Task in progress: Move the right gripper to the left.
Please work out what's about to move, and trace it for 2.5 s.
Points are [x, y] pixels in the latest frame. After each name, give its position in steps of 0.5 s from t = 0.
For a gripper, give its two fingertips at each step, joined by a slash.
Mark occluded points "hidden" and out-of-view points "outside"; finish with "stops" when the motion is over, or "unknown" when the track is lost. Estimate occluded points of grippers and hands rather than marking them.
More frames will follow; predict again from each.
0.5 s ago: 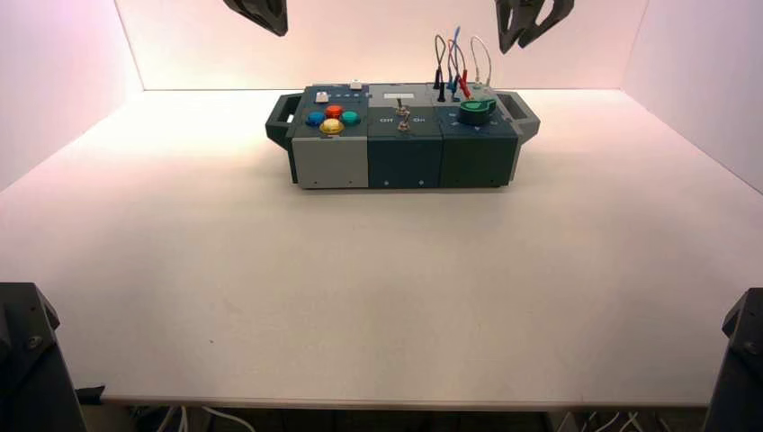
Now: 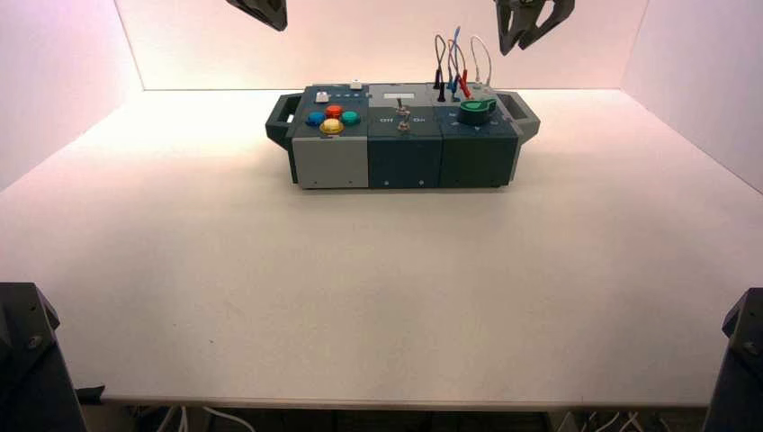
left gripper: [281, 31]/[286, 26] [281, 30]/[286, 25] [269, 23]/[275, 18] [238, 25]/[244, 20] stops
right gripper: [522, 49]/[504, 55] [510, 49]/[494, 54] [441, 52]/[423, 55] [412, 75]/[395, 79] [404, 69]/[386, 74] [399, 68]/[381, 73]

